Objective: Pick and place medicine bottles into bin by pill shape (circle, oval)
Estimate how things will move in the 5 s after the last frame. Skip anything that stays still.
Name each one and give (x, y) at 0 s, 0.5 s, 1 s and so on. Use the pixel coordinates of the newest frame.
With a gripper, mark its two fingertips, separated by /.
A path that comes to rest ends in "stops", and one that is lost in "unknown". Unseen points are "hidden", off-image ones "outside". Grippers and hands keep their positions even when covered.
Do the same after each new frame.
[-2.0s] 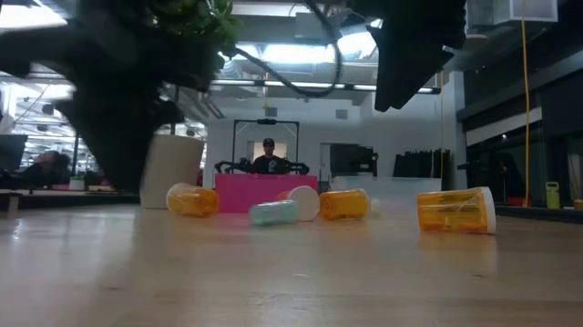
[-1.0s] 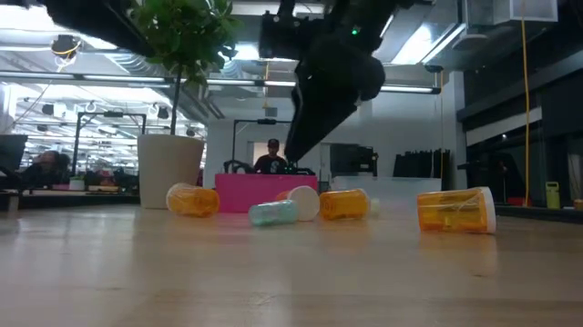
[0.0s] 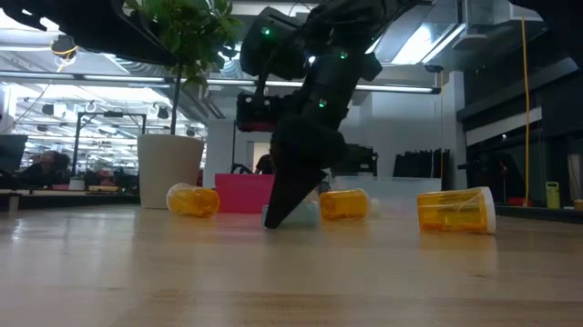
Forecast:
small teal pill bottle: (291, 214) (296, 214) (299, 213) (299, 213) (305, 207) (334, 174) (367, 148) (391, 166) (393, 207) stops
robot's right gripper: (269, 230)/(270, 225) (268, 229)/(275, 226) (269, 225)/(274, 223) (278, 231)/(285, 226) (297, 236)/(304, 231) (302, 206)/(307, 204) (366, 140)/(372, 134) (385, 154)/(393, 145) (397, 166)/(408, 157) (448, 160)/(448, 153) (470, 126)/(458, 115)

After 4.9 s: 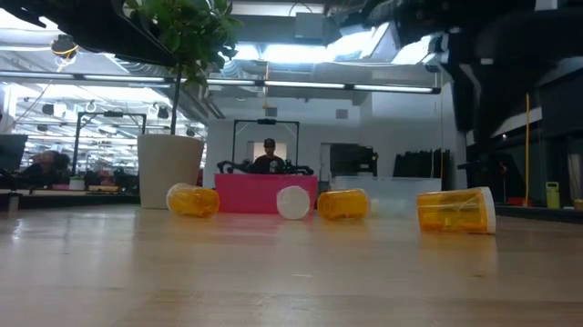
orange pill bottle with white cap: (456, 211) (456, 211) (456, 211) (456, 211) (457, 211) (457, 211) (457, 211) (451, 210) (442, 208) (415, 189) (320, 102)
robot's right gripper: (481, 143)/(465, 133) (430, 68)/(433, 63) (432, 93)/(439, 81) (507, 155)/(519, 163) (436, 103)/(435, 126) (428, 141)/(432, 156) (437, 185)/(438, 190) (449, 217)/(446, 215) (449, 219)/(443, 215) (407, 200)/(405, 197) (296, 79)/(309, 82)

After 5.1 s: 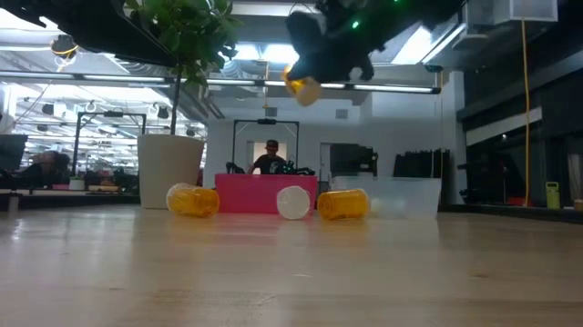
orange pill bottle with white cap: (344, 204) (344, 204) (344, 204) (344, 204) (344, 204) (344, 204) (349, 204) (355, 204) (360, 204) (362, 204) (367, 205)
robot's right gripper: (289, 79)/(303, 83) (277, 120)/(295, 128) (251, 97)/(267, 112) (262, 132)/(279, 146) (299, 167)/(308, 174) (330, 160)/(320, 159) (335, 184)/(326, 181) (347, 222)/(337, 215) (354, 221)/(345, 213) (343, 183)/(336, 180) (376, 205)/(365, 198)

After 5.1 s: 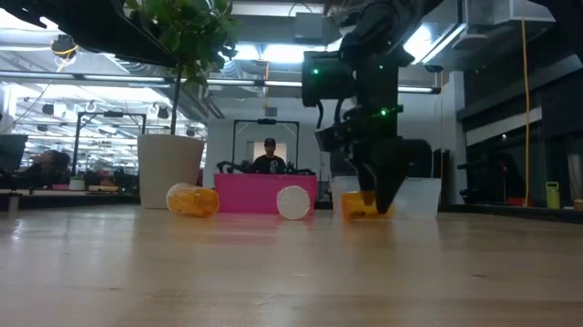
orange pill bottle with white cap: (368, 205) (365, 203) (342, 183) (281, 133) (274, 127) hidden hidden hidden hidden hidden hidden
robot's right gripper: (380, 213)/(368, 205) (371, 221)/(363, 212) (347, 199)/(343, 193) (271, 144)/(278, 137) (268, 139)/(279, 134) (266, 138)/(281, 134) (261, 133)/(286, 140) (277, 160)/(307, 168) (270, 180)/(301, 188) (277, 199)/(308, 203) (279, 208)/(309, 208)

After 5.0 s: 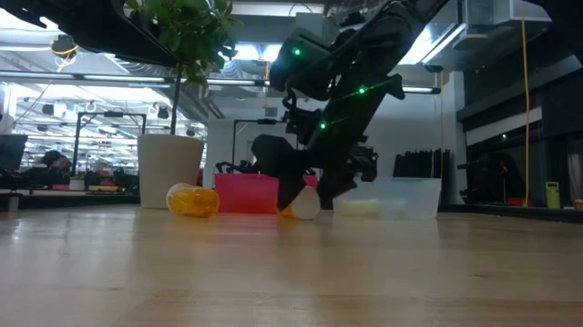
orange pill bottle with white cap: (299, 203) (297, 203) (252, 140) (257, 128) (255, 127) (252, 124) (265, 174) hidden hidden hidden hidden
robot's right gripper: (279, 208)/(309, 208) (283, 210)/(306, 210) (241, 148)/(262, 149) (246, 134)/(266, 134) (245, 129)/(264, 131) (238, 115)/(258, 118) (232, 117)/(258, 125) (209, 121)/(234, 134) (194, 144)/(220, 160) (193, 189)/(222, 195) (171, 198)/(204, 197)

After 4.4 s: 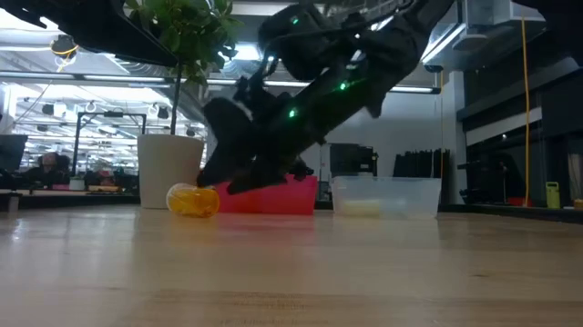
orange pill bottle with white cap: (193, 201) (188, 200) (183, 200) (179, 200) (175, 200) (175, 200) (176, 200) (176, 200) (172, 198) (180, 168) (241, 134)
robot's right gripper: (199, 178)/(228, 186) (170, 199)/(202, 198) (179, 195)/(210, 193) (154, 200)/(184, 202) (151, 173)/(182, 172) (166, 176)/(192, 176) (171, 190)/(197, 189) (173, 197)/(199, 195) (173, 196)/(191, 197) (181, 169)/(199, 171) (240, 133)/(256, 130)

